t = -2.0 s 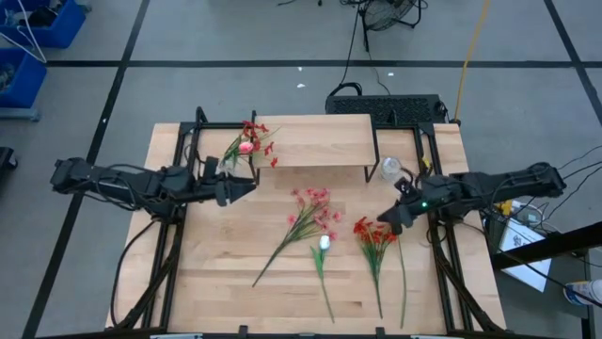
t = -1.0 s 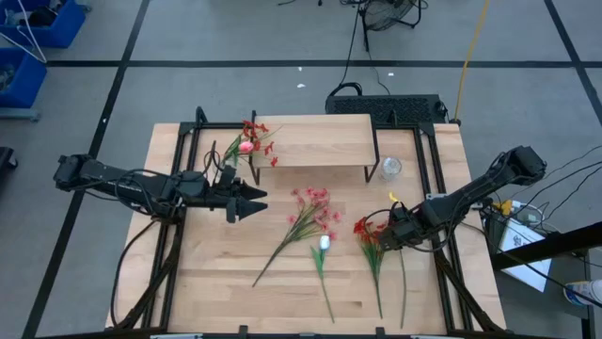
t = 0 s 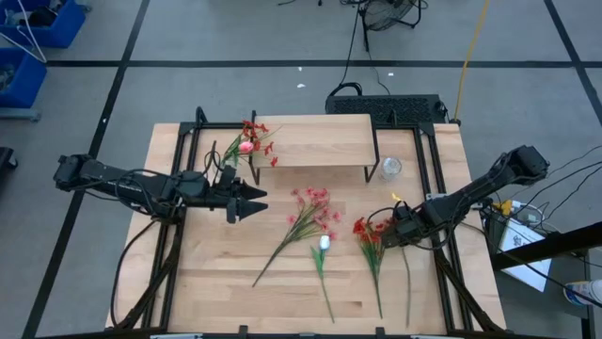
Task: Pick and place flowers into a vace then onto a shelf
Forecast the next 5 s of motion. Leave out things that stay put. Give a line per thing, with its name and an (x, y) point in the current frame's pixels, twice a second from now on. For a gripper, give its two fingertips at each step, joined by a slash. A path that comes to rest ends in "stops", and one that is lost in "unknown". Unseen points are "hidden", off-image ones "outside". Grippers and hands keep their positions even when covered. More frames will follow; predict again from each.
dark flower with long green stem: (404, 268) (405, 231) (407, 194) (407, 158) (407, 136) stops
robot's left gripper: (268, 194)/(268, 206) (268, 193)/(268, 206) (268, 193)/(268, 206) (267, 191)/(268, 203) (267, 190)/(268, 201) (266, 188)/(269, 199) (266, 185)/(269, 196) (266, 184)/(269, 195) (266, 185)/(269, 196) (266, 180)/(270, 190) (266, 180)/(270, 190)
robot's right gripper: (397, 243)/(398, 243) (400, 225)/(400, 225) (408, 174)/(408, 174) (408, 138)/(408, 138) (411, 109)/(411, 109) (410, 109)/(410, 109) (409, 111)/(409, 111) (416, 111)/(416, 111) (418, 116)/(418, 116) stops

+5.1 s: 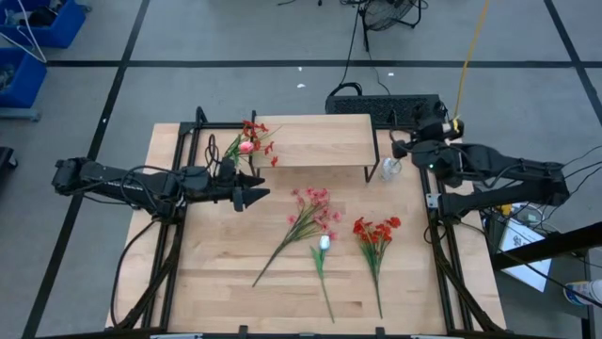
dark flower with long green stem: (408, 140) (399, 141) (393, 139) stops
red flower bunch: (376, 256) (376, 256) (376, 256) (376, 256) (376, 256) (376, 256) (376, 256) (376, 256) (376, 256) (375, 254) (381, 225)
robot's right gripper: (414, 119)/(414, 119) (399, 133)/(400, 132) (391, 130)/(400, 128) (386, 123)/(397, 119) (355, 175)/(360, 172) (359, 244)/(366, 242) (368, 266)/(379, 263) (364, 265)/(375, 262) (367, 264)/(376, 262) (371, 259)/(371, 259) (376, 236)/(376, 236)

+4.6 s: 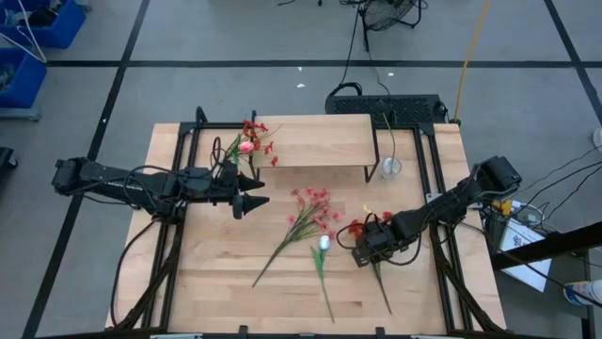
dark flower with long green stem: (389, 139) (389, 139) (389, 139) (389, 139) (389, 139) (390, 139) (391, 139) (391, 139) (383, 141) stops
red flower bunch: (374, 253) (382, 217) (390, 181) (409, 140) (414, 129) (410, 131) (407, 134) (404, 137) (397, 137) (394, 137) (392, 135)
robot's right gripper: (370, 257)/(370, 257) (377, 229)/(378, 229) (383, 189)/(383, 189) (400, 145)/(400, 145) (409, 133)/(409, 133) (403, 134)/(403, 134) (398, 138)/(398, 138) (394, 150)/(394, 150) (385, 154)/(387, 153) (381, 152)/(391, 149) (384, 141)/(397, 137)

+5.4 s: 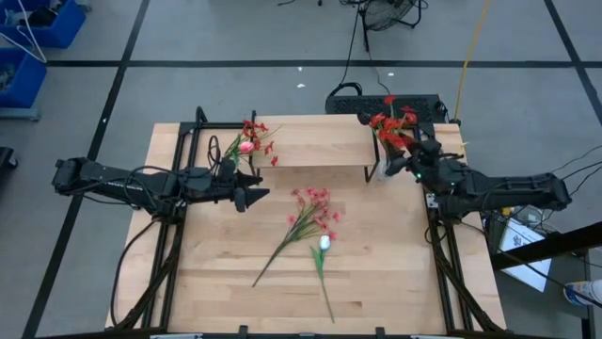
white tulip: (323, 271) (323, 271) (323, 271) (323, 271) (323, 271) (323, 271) (323, 271) (324, 270) (327, 267) (331, 264) (346, 225)
robot's right gripper: (388, 138)/(399, 133) (379, 149)/(389, 140) (363, 178)/(369, 168) (346, 216)/(349, 210) (335, 240)/(339, 241) (326, 254)/(331, 255) (323, 254)/(330, 255) (317, 248)/(325, 247) (312, 256)/(321, 252) (320, 249)/(320, 249) (332, 210)/(332, 210)

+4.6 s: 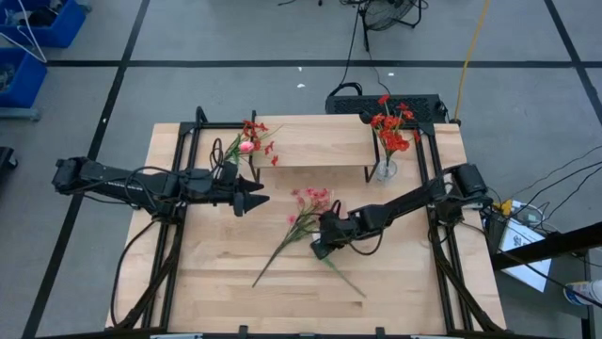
red flower bunch: (391, 134) (391, 134) (391, 134) (393, 133) (396, 132) (398, 132) (397, 132) (396, 133) (396, 133) (411, 135) (420, 143)
white tulip: (332, 263) (351, 211) (388, 166) (395, 157) (398, 153) (400, 151) (399, 151) (398, 151) (399, 150) (401, 147) (396, 144)
robot's right gripper: (319, 245)/(319, 245) (343, 193)/(343, 193) (390, 145)/(390, 145) (400, 137)/(400, 137) (405, 136)/(405, 136) (406, 134)/(406, 134) (405, 134)/(405, 134) (405, 134)/(405, 134) (407, 132)/(407, 132) (408, 129)/(408, 129) (402, 126)/(402, 126)

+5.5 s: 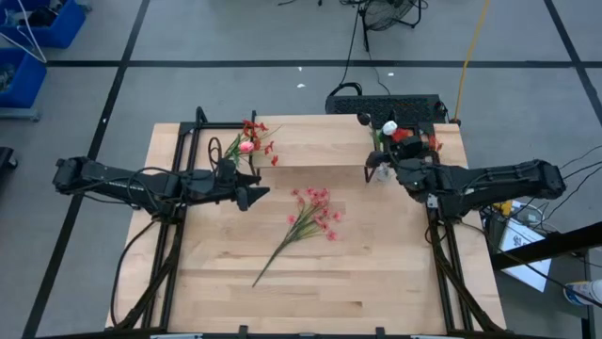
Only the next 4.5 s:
robot's right gripper: (385, 132)/(385, 132) (380, 127)/(380, 127) (379, 132)/(379, 132) (384, 128)/(384, 128) (388, 131)/(388, 131) (386, 139)/(386, 139) (384, 144)/(384, 144) (379, 143)/(384, 142) (371, 145)/(382, 142) (378, 142)/(390, 139)

